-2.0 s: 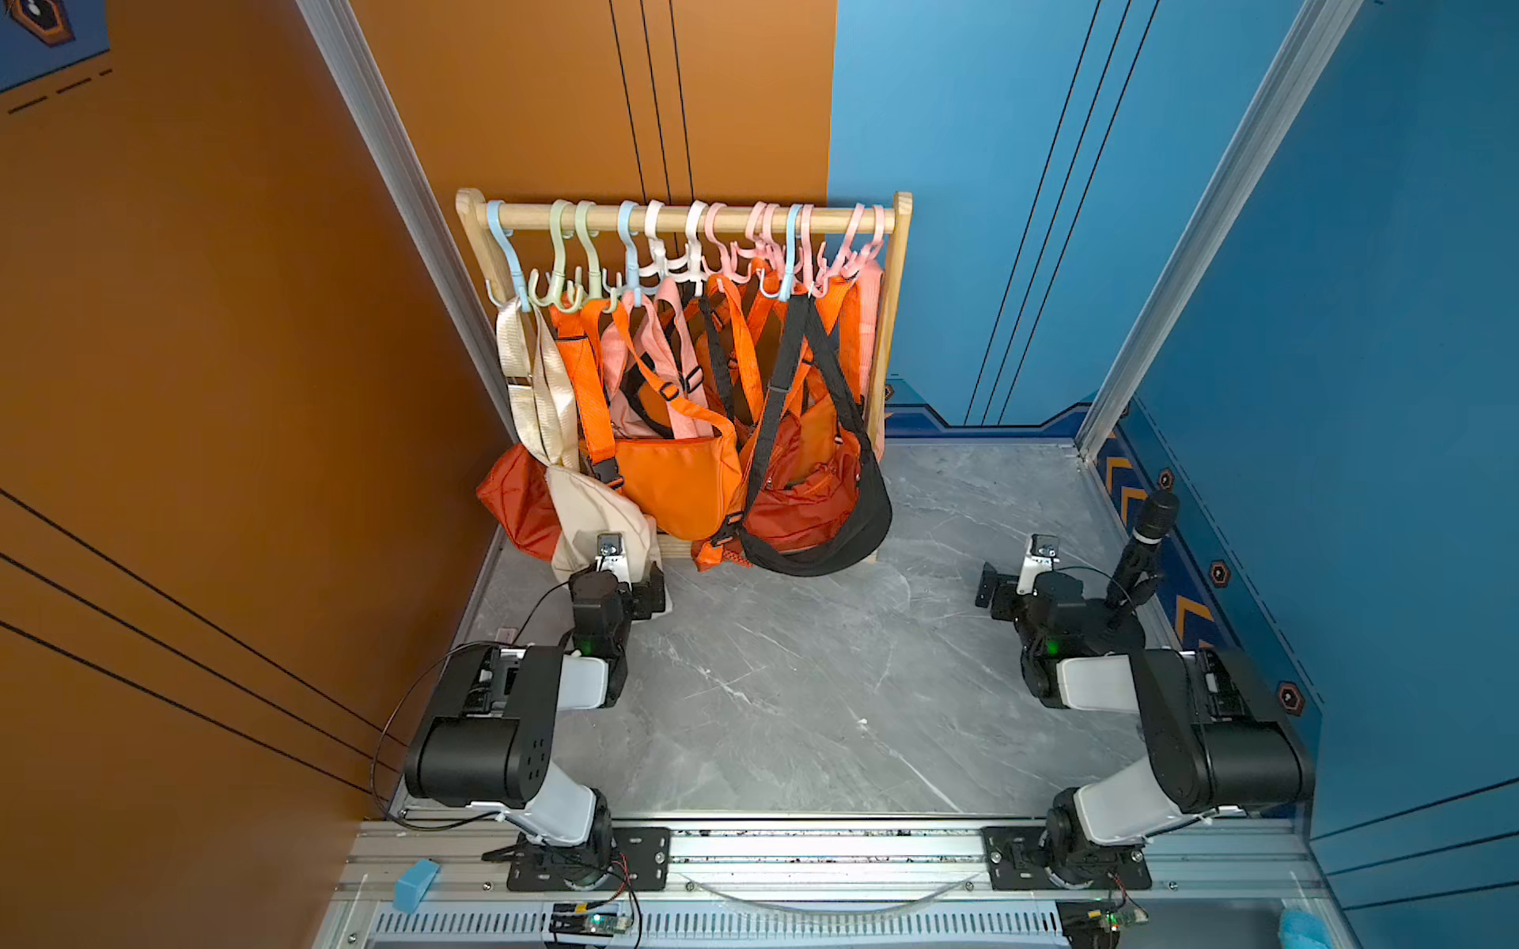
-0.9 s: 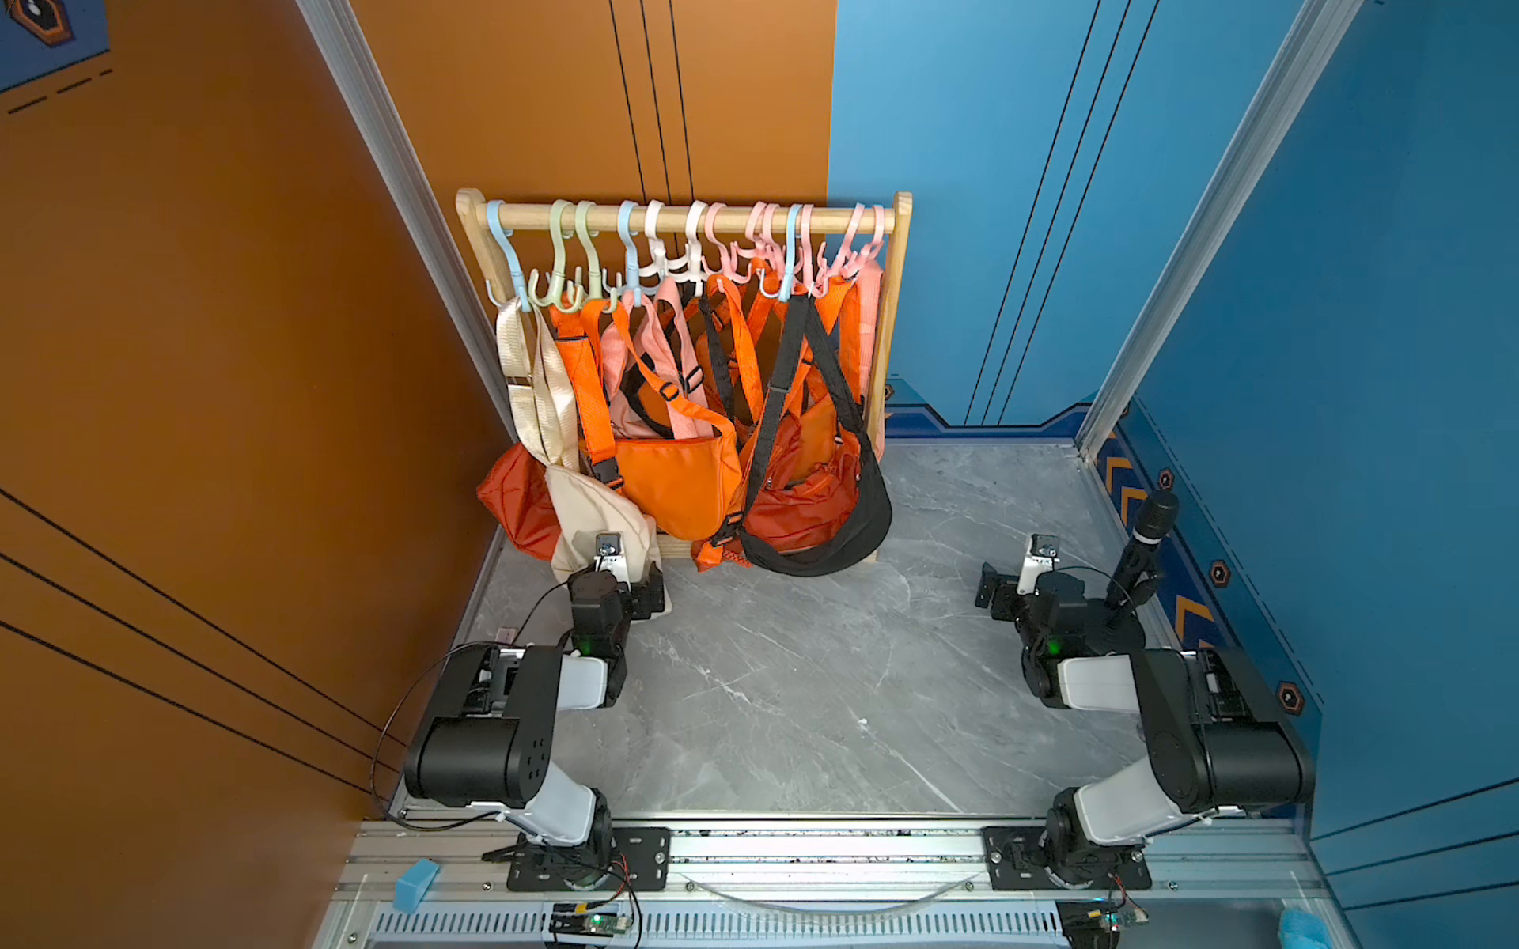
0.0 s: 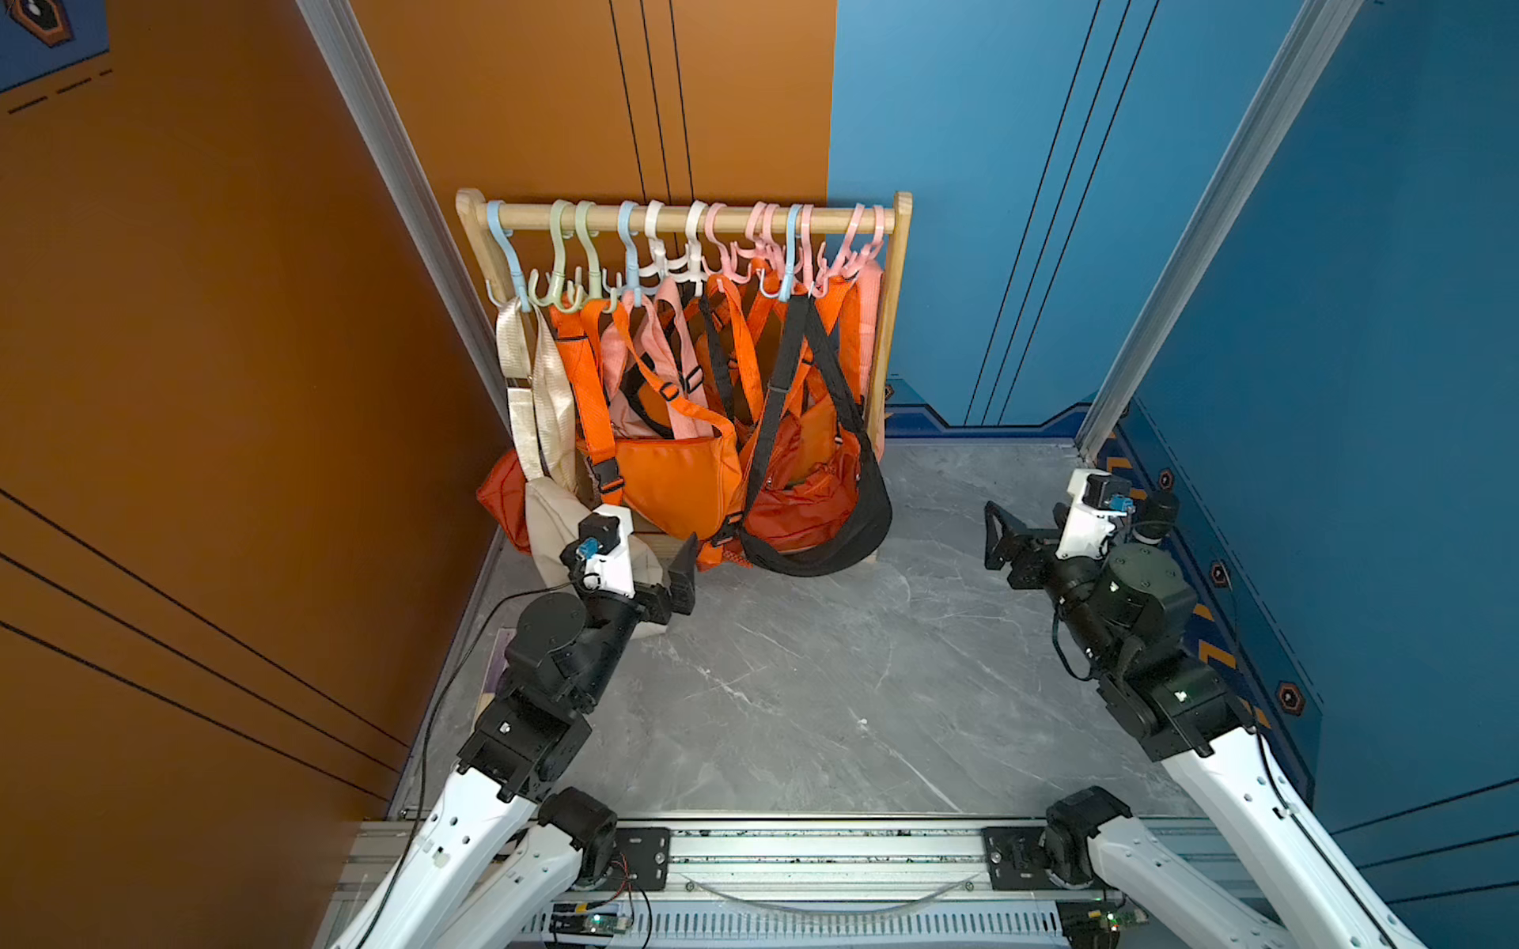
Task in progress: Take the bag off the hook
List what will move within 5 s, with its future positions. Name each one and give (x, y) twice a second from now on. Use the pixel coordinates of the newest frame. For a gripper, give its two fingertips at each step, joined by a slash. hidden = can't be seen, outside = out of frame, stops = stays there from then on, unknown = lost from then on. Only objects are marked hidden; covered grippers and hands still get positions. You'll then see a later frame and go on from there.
left gripper: (584, 527)/(695, 536) (689, 462)/(762, 477) (735, 430)/(788, 444) (743, 419)/(788, 430) (750, 408)/(788, 415) (758, 405)/(791, 411) (775, 423)/(801, 427) (778, 425)/(793, 427) (771, 425)/(783, 427) (748, 420)/(759, 422) (735, 413)/(747, 415)
right gripper: (990, 501)/(987, 560) (918, 451)/(928, 502) (884, 443)/(900, 489) (874, 462)/(893, 504) (864, 482)/(885, 520) (858, 471)/(878, 508) (852, 461)/(868, 493) (854, 467)/(866, 489) (854, 470)/(862, 484) (835, 448)/(843, 463) (829, 418)/(836, 432)

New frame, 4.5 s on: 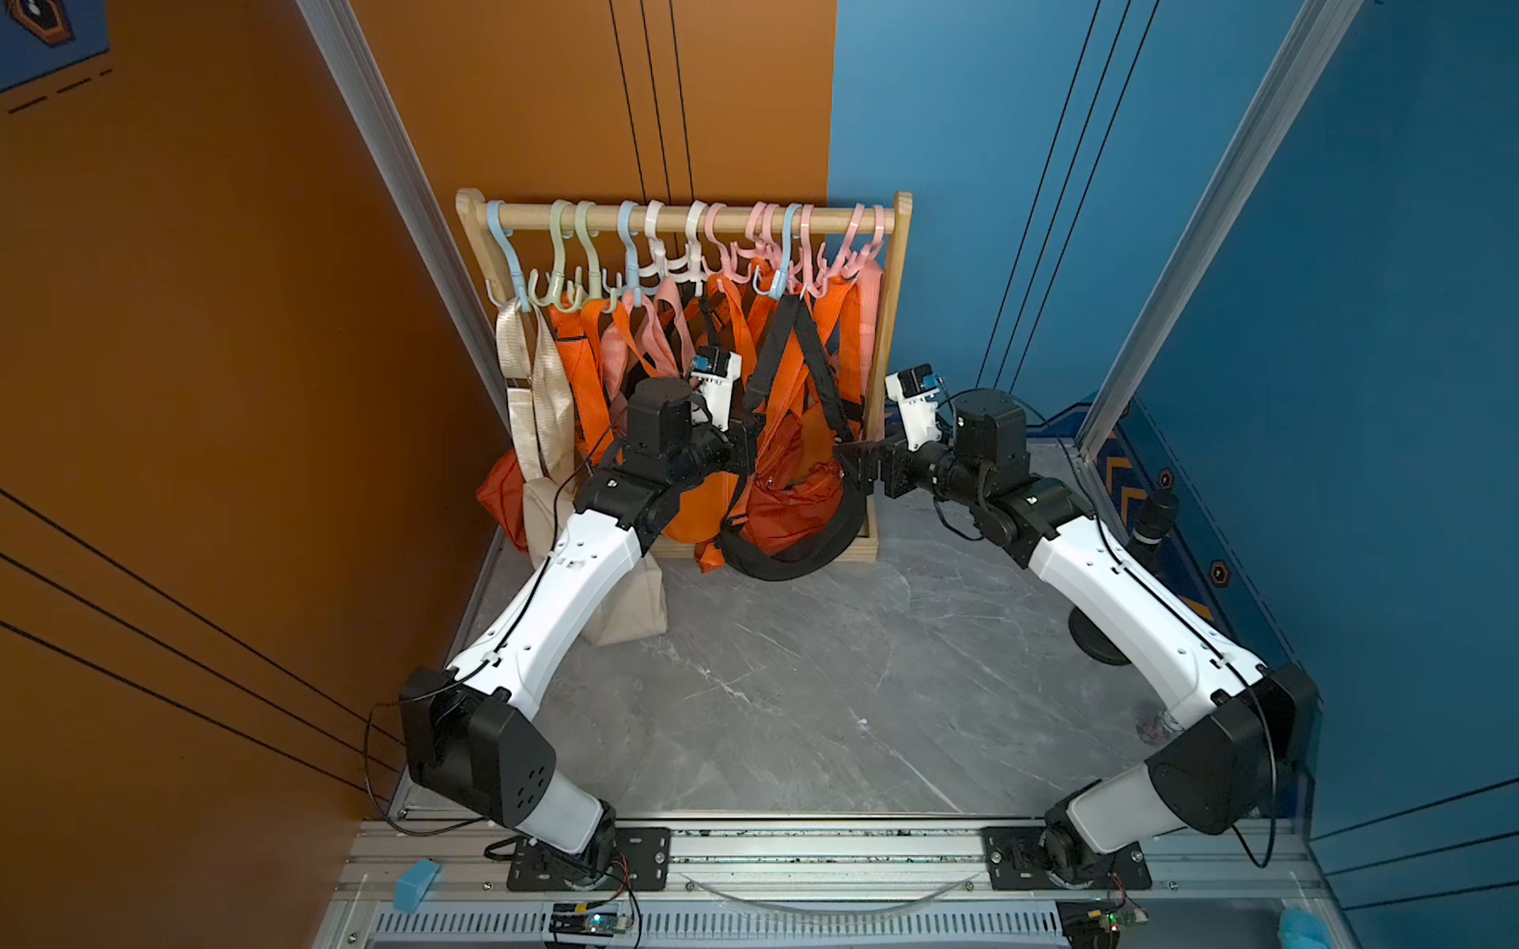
black sling bag: (795, 467) (792, 465) (789, 463) (790, 463) (795, 448) (802, 406) (805, 391) (812, 391) (821, 403) (880, 514) (938, 625)
left gripper: (748, 420)/(759, 422) (735, 413)/(747, 415) (722, 406)/(734, 408) (717, 403)/(729, 406) (741, 377)/(752, 380) (743, 342)/(755, 344) (720, 301)/(732, 305) (722, 303)/(734, 308) (745, 342)/(757, 349) (796, 466)/(806, 474) (846, 590)/(855, 599)
right gripper: (835, 448)/(843, 463) (829, 418)/(836, 432) (824, 387)/(829, 401) (821, 387)/(826, 401) (826, 370)/(831, 384) (840, 332)/(845, 346) (868, 305)/(871, 319) (890, 303)/(892, 318) (907, 323)/(909, 339) (977, 433)/(978, 450) (1047, 544)/(1047, 561)

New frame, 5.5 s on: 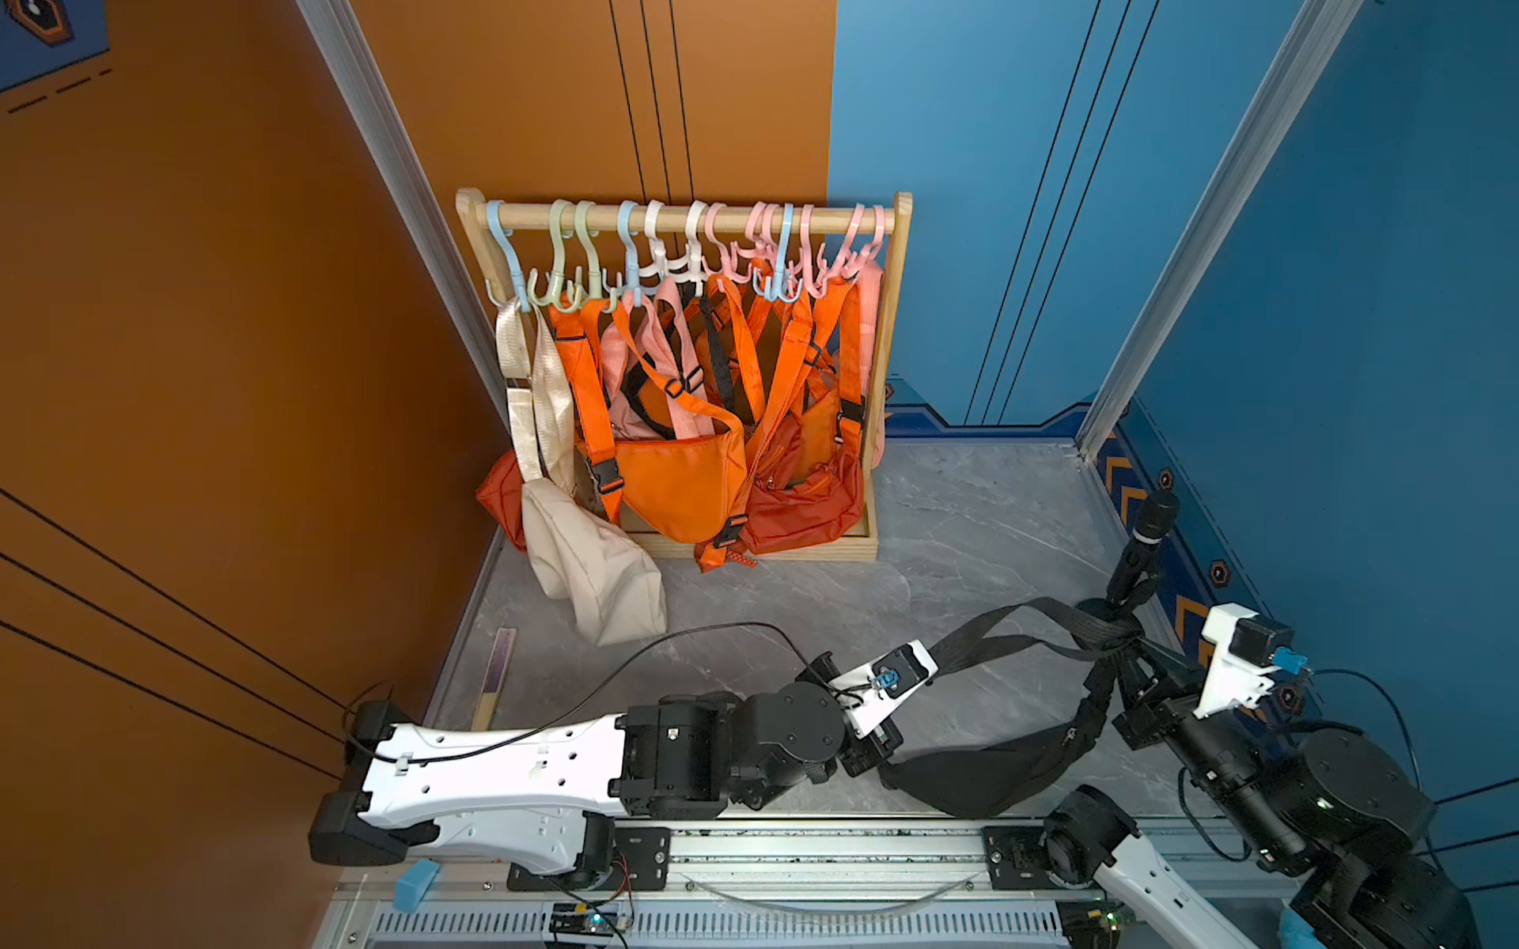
black sling bag: (997, 735) (991, 706) (985, 681) (953, 666) stops
left gripper: (897, 714)/(904, 724) (896, 643)/(904, 651) (892, 586)/(902, 593) (895, 562)/(905, 569) (898, 551)/(919, 565) (874, 534)/(915, 553) (802, 502)/(845, 514) (761, 472)/(799, 484) (807, 450)/(838, 462) (817, 424)/(844, 435) (801, 409)/(823, 418)
right gripper: (1118, 655)/(1116, 671) (1078, 619)/(1073, 634) (1044, 584)/(1037, 598) (1012, 569)/(1003, 583) (999, 557)/(987, 578) (992, 539)/(975, 572) (968, 535)/(962, 572) (943, 548)/(945, 587) (926, 555)/(929, 594) (915, 555)/(920, 595) (913, 555)/(918, 595)

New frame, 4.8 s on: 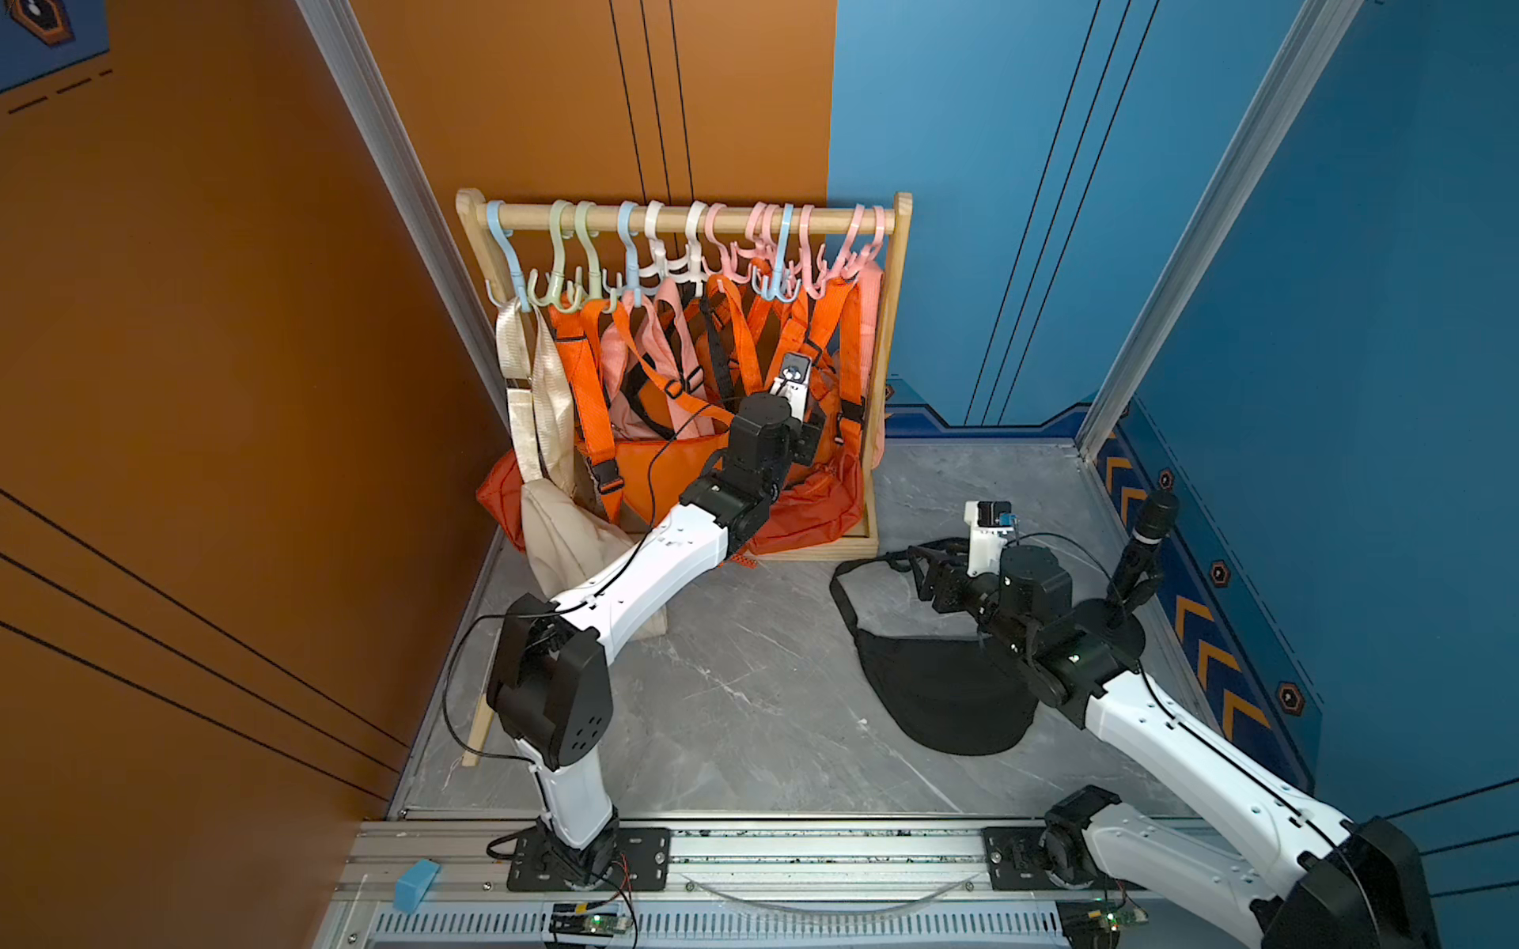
orange waist bag with wide strap: (802, 470) (802, 470) (802, 470) (797, 474) (792, 478) (788, 479) (786, 479) (792, 471) (799, 455) (809, 449) (847, 486)
left gripper: (800, 408)/(824, 418) (802, 410)/(821, 418) (795, 413)/(809, 418) (770, 411)/(784, 416) (746, 409)/(758, 414) (728, 404)/(740, 409) (717, 399)/(729, 403) (735, 387)/(747, 392) (743, 371)/(755, 375) (740, 372)/(752, 376) (764, 417)/(776, 423)
right gripper: (914, 555)/(919, 595) (911, 555)/(916, 595) (904, 555)/(911, 595) (873, 498)/(881, 526) (841, 440)/(850, 457) (823, 394)/(833, 406) (816, 363)/(826, 375) (829, 358)/(837, 370) (844, 340)/(851, 352) (872, 333)/(880, 344) (933, 369)/(939, 382)

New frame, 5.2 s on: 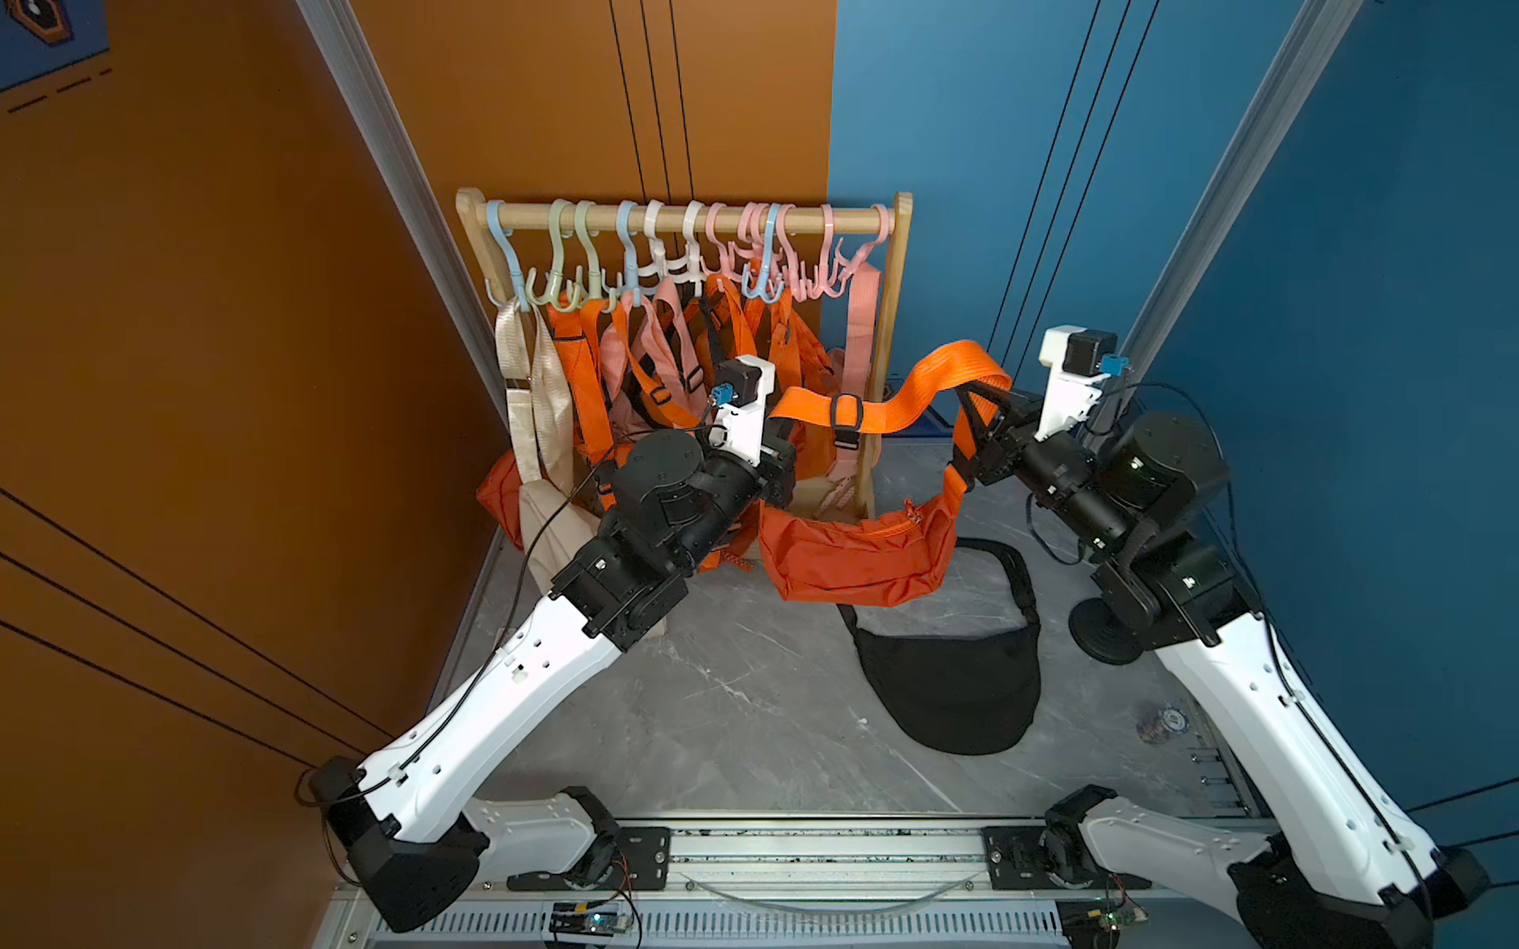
orange waist bag with wide strap: (869, 510) (911, 605) (927, 685) (918, 719) stops
left gripper: (781, 444)/(793, 451) (802, 558)/(812, 567) (816, 651)/(825, 660) (813, 655)/(825, 661) (812, 610)/(824, 615) (827, 579)/(839, 584) (838, 579)/(850, 584) (832, 563)/(867, 578) (809, 552)/(856, 571) (772, 539)/(831, 556) (739, 542)/(806, 560)
right gripper: (964, 391)/(968, 406) (1061, 505)/(1061, 522) (1078, 597)/(1076, 613) (1049, 630)/(1046, 647) (1020, 602)/(1015, 619) (984, 576)/(977, 593) (976, 569)/(968, 586) (965, 554)/(954, 588) (972, 542)/(963, 580) (981, 547)/(971, 587) (968, 573)/(962, 614)

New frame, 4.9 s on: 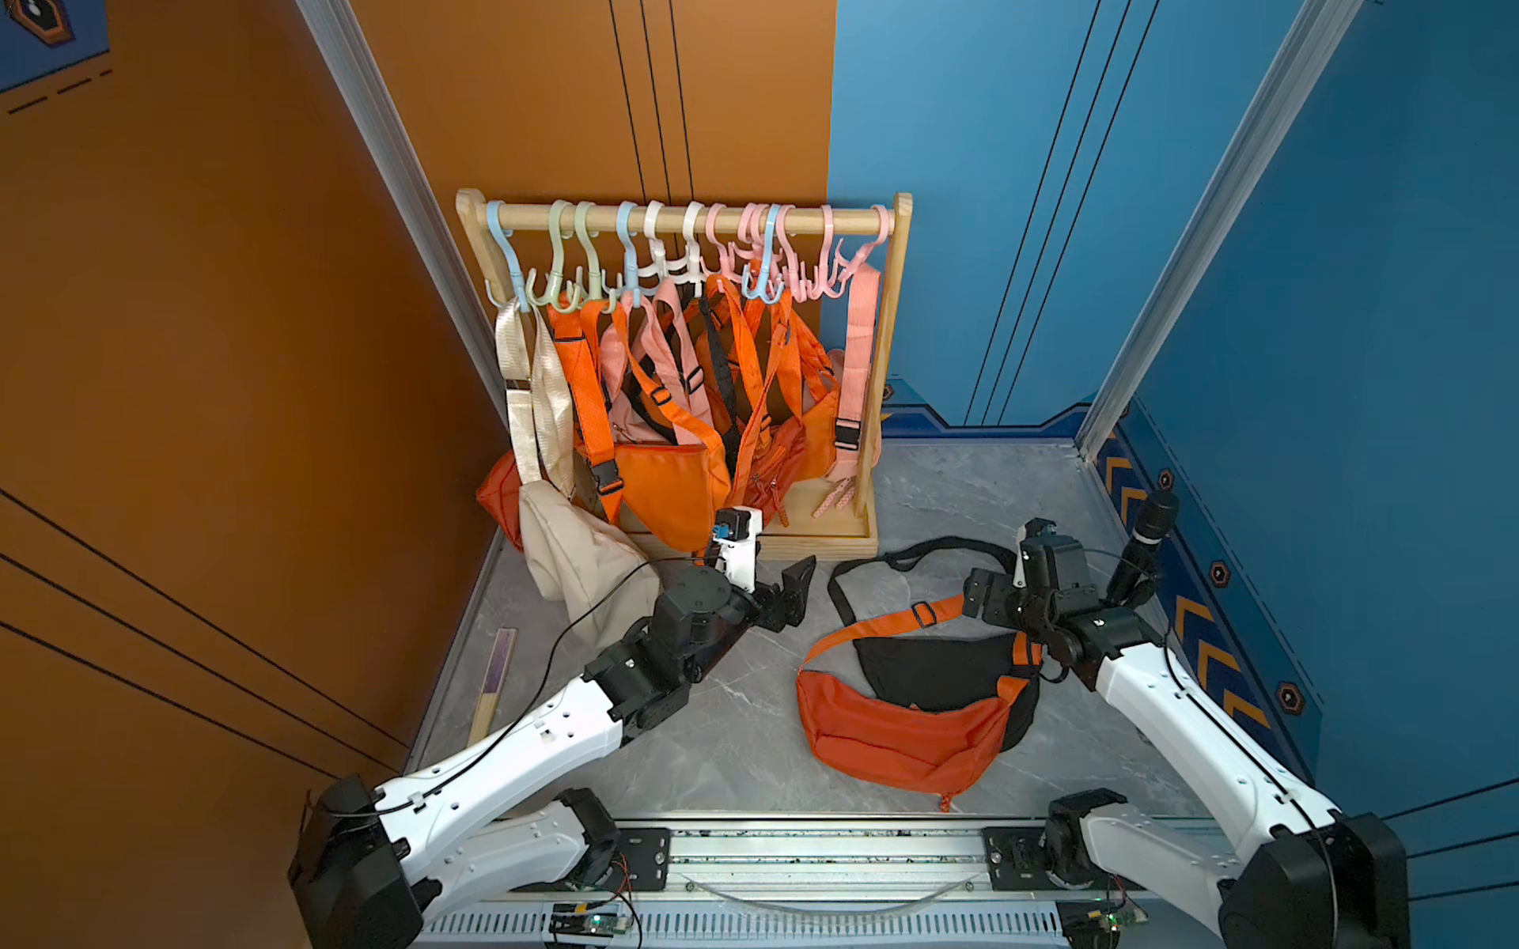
orange sling bag with thin strap: (759, 470) (759, 470) (759, 470) (759, 470) (761, 470) (771, 470) (773, 471) (771, 472) (797, 479) (833, 478) (844, 475)
left gripper: (752, 539)/(816, 555) (705, 557)/(778, 576) (662, 586)/(740, 603) (619, 614)/(703, 631) (614, 619)/(697, 635) (623, 616)/(702, 631) (636, 602)/(711, 616) (643, 590)/(714, 605) (680, 547)/(744, 559) (745, 467)/(798, 477) (797, 409)/(833, 417)
right gripper: (971, 569)/(964, 610) (936, 557)/(931, 599) (852, 490)/(847, 533) (768, 424)/(763, 466) (764, 400)/(759, 442) (798, 398)/(795, 433) (792, 393)/(790, 428) (783, 407)/(782, 432) (814, 411)/(814, 429) (868, 403)/(868, 418) (895, 399)/(895, 413)

